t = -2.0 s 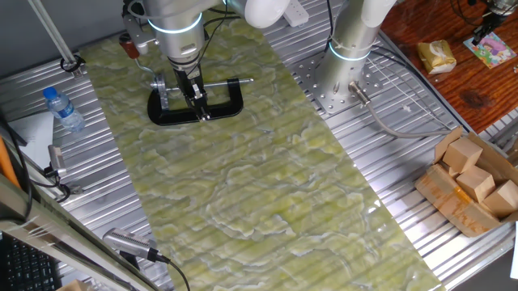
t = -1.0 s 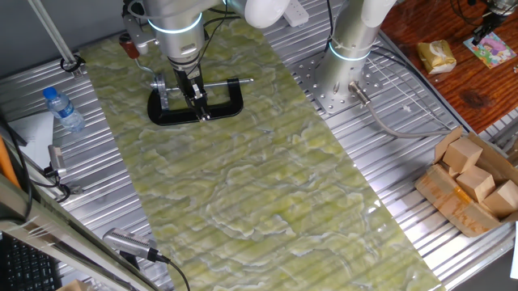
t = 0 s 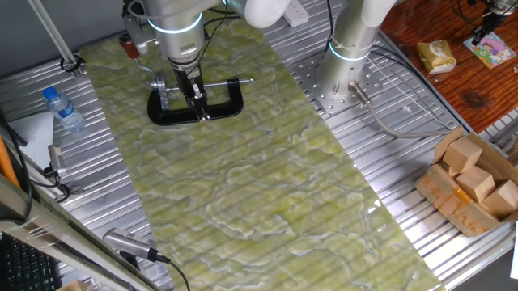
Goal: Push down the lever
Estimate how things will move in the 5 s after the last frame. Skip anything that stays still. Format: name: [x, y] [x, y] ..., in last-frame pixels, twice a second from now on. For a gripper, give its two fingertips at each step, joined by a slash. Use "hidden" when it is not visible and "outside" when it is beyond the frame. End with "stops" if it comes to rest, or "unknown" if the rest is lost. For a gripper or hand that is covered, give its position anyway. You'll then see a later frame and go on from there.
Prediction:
black two-finger gripper: [202, 120]/[208, 119] [202, 119]/[208, 116] [199, 116]/[206, 112] [196, 112]/[207, 104] [182, 105]/[194, 95] [166, 98]/[176, 86] [154, 92]/[163, 79] [153, 89]/[163, 76] stops

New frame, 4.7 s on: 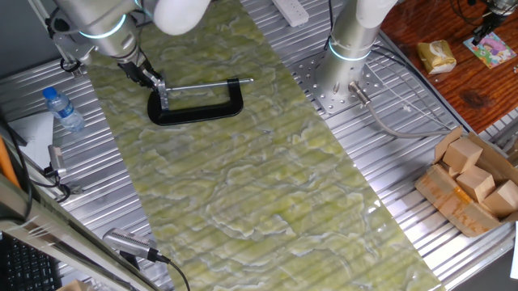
metal lever with brown wooden handle: [134, 55] [134, 55] [134, 55] [135, 53] [135, 51] [135, 47] [136, 46] [136, 44] stops
black two-finger gripper: [155, 90]/[163, 79] [151, 85]/[160, 75] [148, 80]/[157, 70] [143, 70]/[152, 59] [136, 57]/[146, 45] [135, 59]/[143, 48] stops

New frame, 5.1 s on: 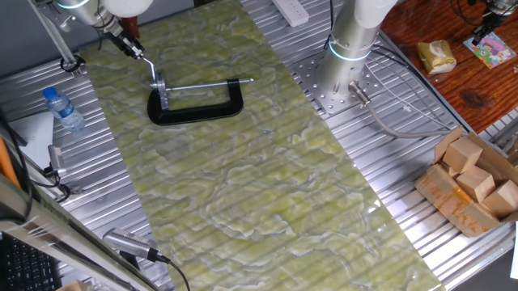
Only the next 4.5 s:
metal lever with brown wooden handle: [138, 41] [139, 43] [140, 45] [141, 47] [143, 51] [144, 54] stops
black two-finger gripper: [138, 59]/[144, 52] [142, 58]/[147, 50] [142, 60]/[148, 52] [143, 62]/[148, 55] [144, 64]/[149, 57] [145, 66]/[150, 59] [143, 64]/[148, 56] [142, 59]/[150, 53] [153, 63]/[160, 57] [160, 72]/[167, 67]

